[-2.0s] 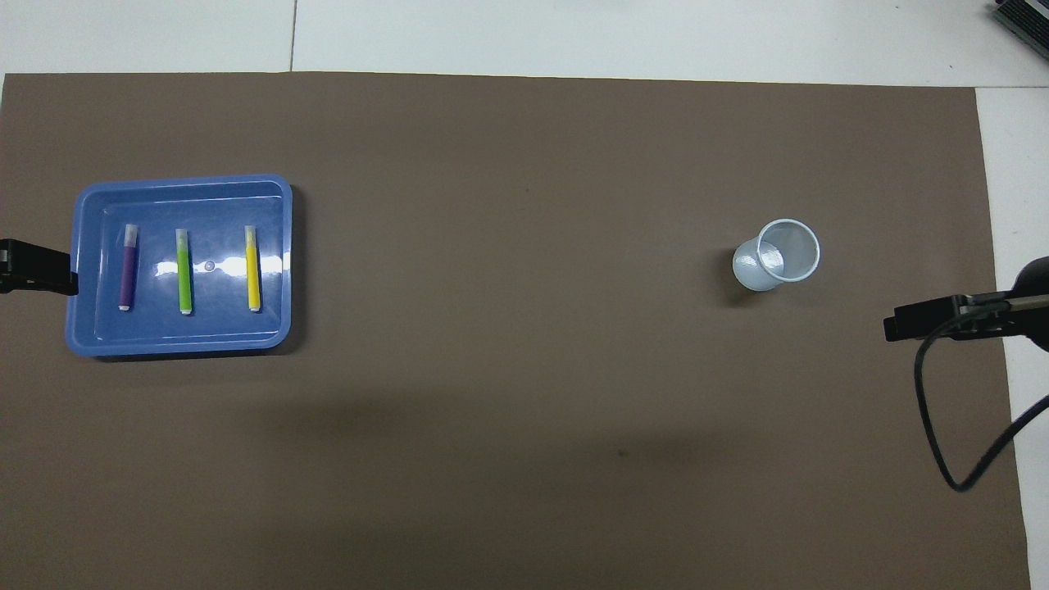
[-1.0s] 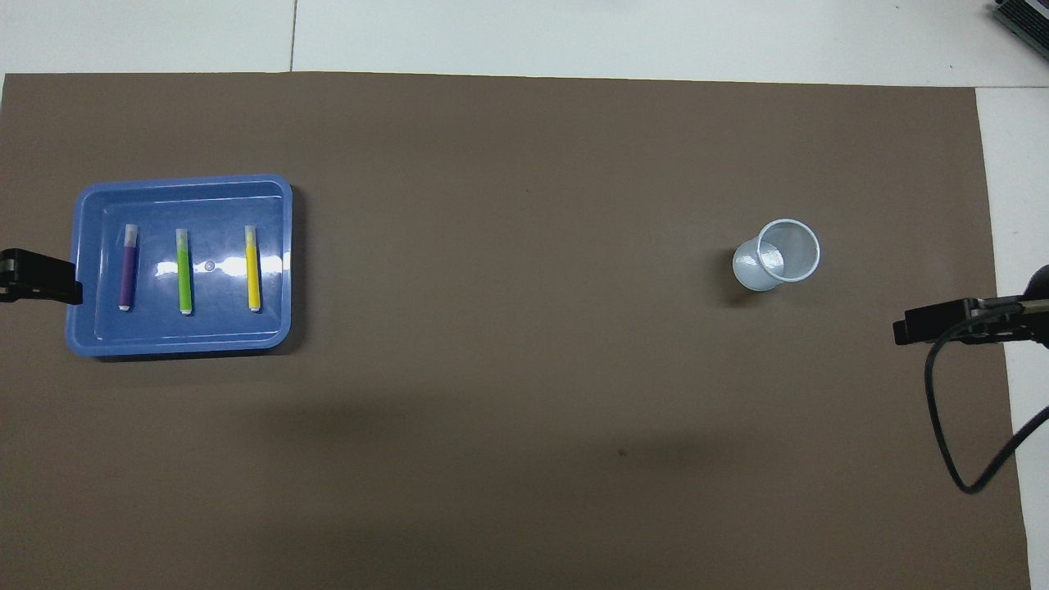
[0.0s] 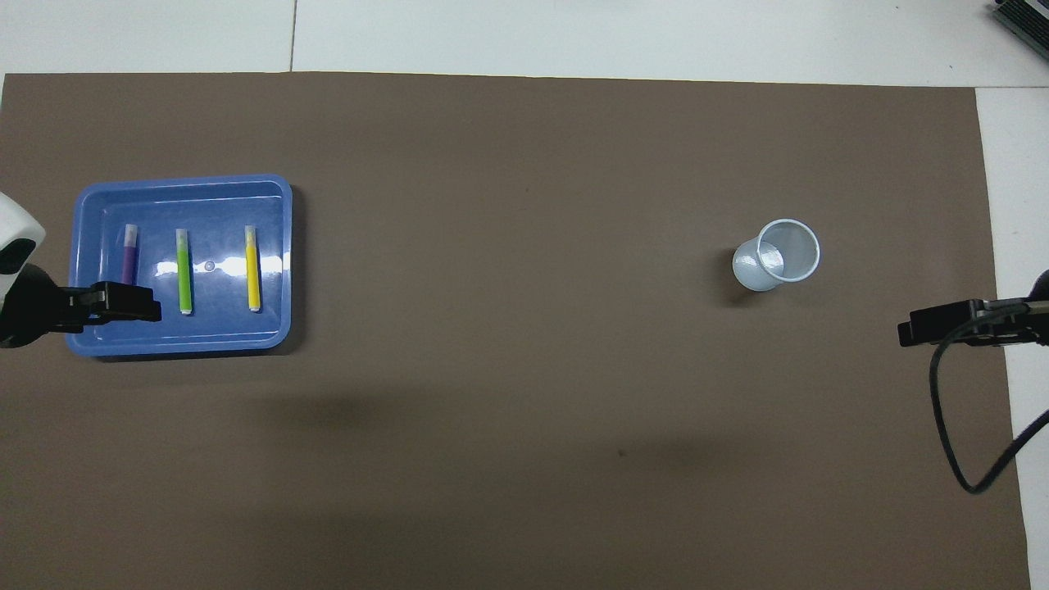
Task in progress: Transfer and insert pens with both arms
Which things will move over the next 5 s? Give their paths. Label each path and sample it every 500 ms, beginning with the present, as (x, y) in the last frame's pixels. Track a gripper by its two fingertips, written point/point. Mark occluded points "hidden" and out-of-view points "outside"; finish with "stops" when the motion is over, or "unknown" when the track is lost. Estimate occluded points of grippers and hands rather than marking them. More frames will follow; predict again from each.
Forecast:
yellow pen: (252, 269) (252, 269) (252, 269) (252, 269) (252, 269) (252, 269) (252, 269) (252, 269) (246, 267) (191, 238) (154, 241)
robot's left gripper: (152, 310)/(77, 322) (187, 275)/(124, 288) (242, 248)/(189, 262) (254, 248)/(206, 261) (252, 251)/(218, 260) (261, 259)/(233, 264) (257, 260)/(233, 264) (258, 264)/(237, 267) (253, 266)/(243, 268) (195, 235)/(184, 238) (145, 237)/(134, 241)
robot's right gripper: (991, 336)/(905, 336) (989, 337)/(903, 337) (989, 337)/(903, 337) (989, 337)/(903, 337) (989, 337)/(903, 337) (994, 326)/(907, 326) (1018, 326)/(927, 329) (1014, 330)/(924, 341) (989, 336)/(903, 355) (888, 336)/(815, 352) (775, 341)/(707, 339)

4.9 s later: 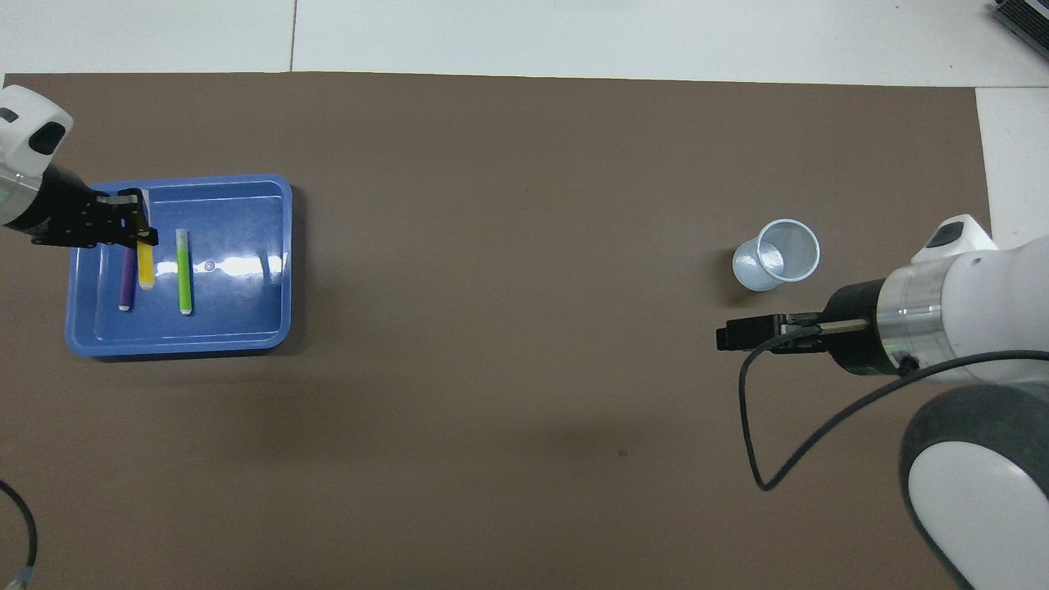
yellow pen: (144, 239) (230, 253) (312, 263) (391, 272) (439, 287) (468, 297) (485, 306) (483, 306) (480, 305) (485, 304) (556, 285)
robot's left gripper: (150, 236)/(138, 240) (227, 248)/(217, 256) (317, 267)/(310, 279) (403, 265)/(401, 278) (445, 278)/(443, 291) (475, 292)/(472, 305) (487, 300)/(483, 313) (483, 297)/(480, 311) (482, 297)/(479, 310) (483, 296)/(480, 312) (455, 262)/(434, 331)
robot's right gripper: (789, 341)/(721, 340) (688, 330)/(626, 311) (603, 324)/(543, 297) (549, 327)/(488, 300) (526, 327)/(468, 305) (521, 318)/(466, 302) (514, 311)/(476, 300) (508, 306)/(487, 300) (505, 304)/(493, 300) (504, 302)/(492, 299) (557, 278)/(543, 276)

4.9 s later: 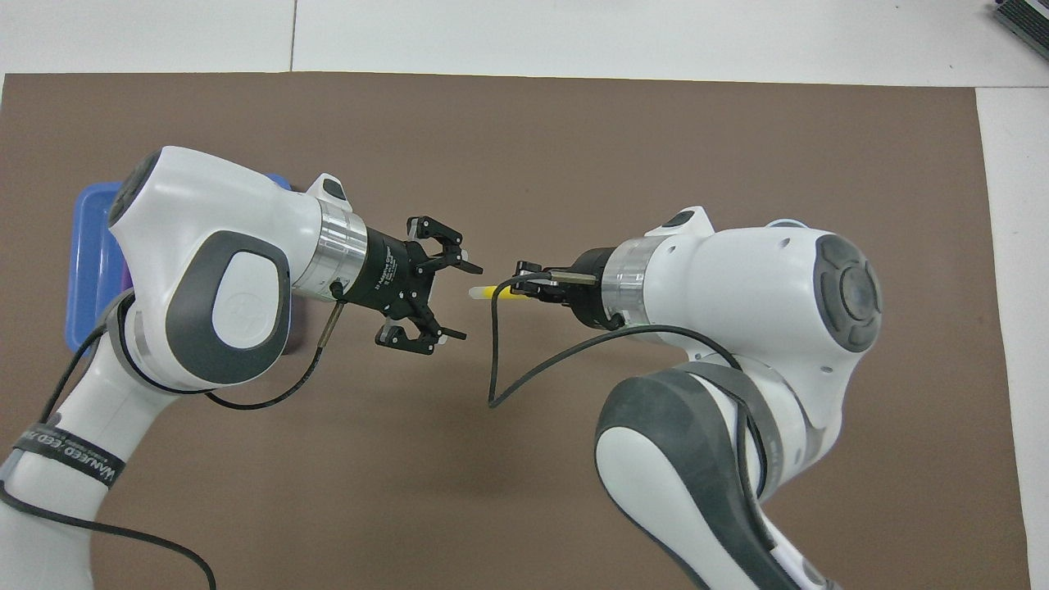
yellow pen: (513, 292) (685, 265) (794, 247) (815, 249) (801, 260) stops
robot's left gripper: (474, 272)/(460, 329) (411, 274)/(367, 331) (329, 270)/(267, 289) (264, 247)/(201, 240) (220, 232)/(166, 221) (206, 249)/(159, 249) (204, 254)/(160, 261) (195, 257)/(156, 264) (199, 261)/(166, 267) (190, 264)/(180, 266) (183, 251)/(173, 253)
robot's right gripper: (528, 288)/(515, 285) (680, 255)/(667, 255) (843, 237)/(830, 242) (828, 235)/(816, 240) (820, 248)/(805, 252) (861, 238)/(800, 253) (920, 245)/(848, 263) (907, 270)/(834, 289) stops

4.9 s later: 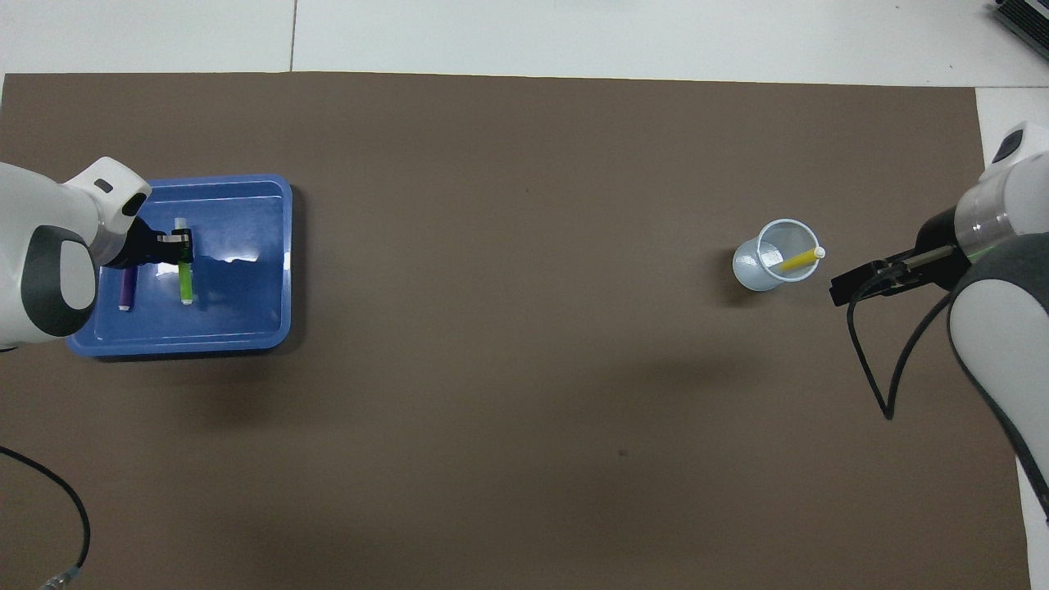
green pen: (184, 261) (190, 256) (252, 274) (315, 284) (377, 289) (414, 293) (445, 296) (459, 299) (464, 299) (463, 297) (472, 297)
robot's left gripper: (185, 254)/(175, 256) (192, 249)/(183, 252) (247, 267)/(238, 273) (318, 274)/(312, 284) (387, 282)/(381, 293) (424, 282)/(420, 294) (452, 290)/(448, 301) (464, 290)/(461, 302) stops
robot's right gripper: (909, 278)/(836, 296) (900, 279)/(829, 296) (820, 283)/(754, 278) (677, 282)/(613, 259) (583, 290)/(521, 257) (513, 301)/(452, 271) (501, 307)/(442, 279) (486, 300)/(455, 286) (491, 298)/(465, 285) (488, 293)/(475, 286) (488, 292)/(476, 286)

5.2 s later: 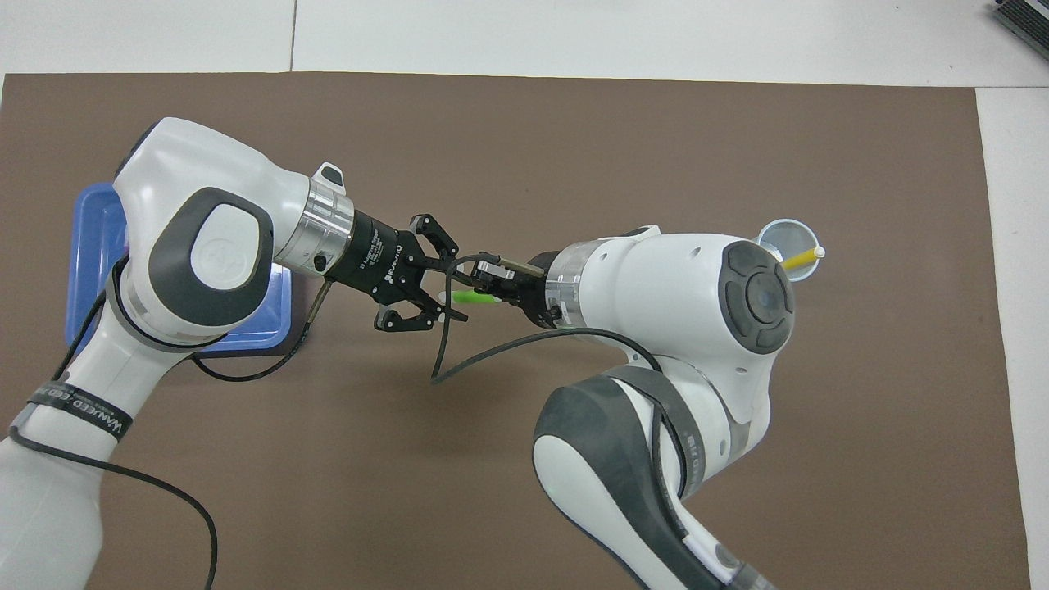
yellow pen: (797, 261) hidden hidden (797, 260) (798, 246) (771, 254) (779, 246) stops
green pen: (479, 297) (559, 268) (697, 247) (808, 237) (828, 249) (808, 257) (797, 270) (794, 269) (798, 254) stops
robot's left gripper: (472, 284)/(462, 314) (422, 258)/(392, 323) (359, 276)/(309, 323) (311, 281)/(253, 315) (254, 251)/(192, 265) (219, 239)/(155, 244) (184, 226)/(128, 229) (145, 230)/(90, 230) (153, 245)/(102, 245) (155, 257)/(107, 257) (138, 258)/(127, 258)
robot's right gripper: (494, 289)/(482, 284) (571, 258)/(558, 256) (704, 235)/(692, 236) (829, 220)/(817, 225) (840, 234)/(828, 239) (820, 242)/(809, 247) (824, 244)/(791, 254) (866, 240)/(801, 258) (902, 254)/(829, 275) (895, 257)/(822, 279) (886, 258)/(813, 280)

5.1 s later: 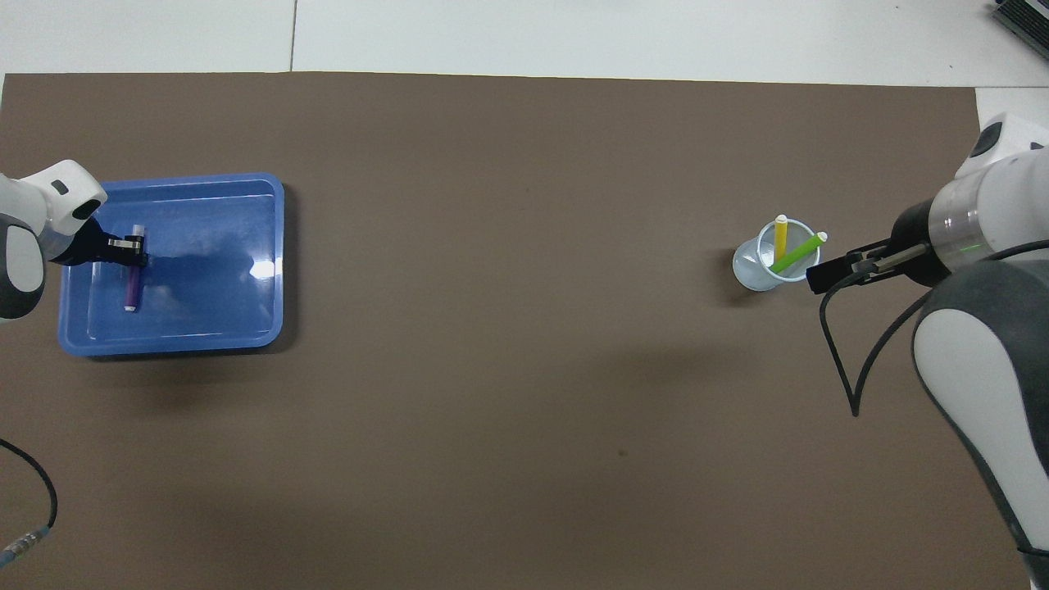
purple pen: (134, 269) (139, 273) (151, 274) (166, 294) (221, 325) (275, 321) (343, 323) (385, 325) (423, 323) (457, 314) (454, 308)
robot's left gripper: (138, 258)/(127, 258) (144, 264)/(134, 265) (157, 263)/(147, 263) (175, 283)/(164, 283) (230, 315)/(218, 317) (287, 317)/(277, 327) (354, 317)/(347, 328) (397, 315)/(392, 327) (437, 316)/(433, 329) (468, 307)/(466, 319) (468, 304)/(466, 317)
robot's right gripper: (886, 258)/(813, 280) (888, 258)/(815, 280) (888, 258)/(815, 280) (885, 267)/(810, 284) (850, 274)/(778, 284) (754, 285)/(687, 270) (624, 288)/(559, 258) (560, 303)/(494, 274) (535, 306)/(468, 287) (513, 316)/(445, 302) (526, 304)/(466, 293)

